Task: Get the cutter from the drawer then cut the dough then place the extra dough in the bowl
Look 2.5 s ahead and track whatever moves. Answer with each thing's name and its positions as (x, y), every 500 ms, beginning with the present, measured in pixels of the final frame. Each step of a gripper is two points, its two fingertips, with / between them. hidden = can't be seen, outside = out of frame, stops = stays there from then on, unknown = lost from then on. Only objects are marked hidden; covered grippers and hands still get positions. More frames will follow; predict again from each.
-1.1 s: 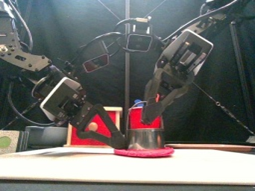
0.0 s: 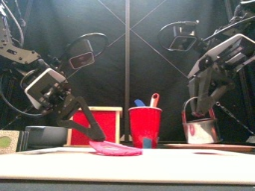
metal cutter with handle: (200, 124) (204, 133) stops
pink dough: (116, 149) (115, 150) (115, 151) (105, 128) (94, 99) (84, 77)
left gripper: (100, 141)/(103, 139) (104, 135)/(107, 133) (104, 146)/(108, 143) (96, 124)/(99, 121) (86, 93)/(88, 90) (77, 68)/(80, 66)
right gripper: (194, 115)/(200, 115) (183, 116)/(199, 109) (174, 115)/(190, 107) (171, 115)/(186, 107) (170, 116)/(184, 108) (169, 117)/(183, 108)

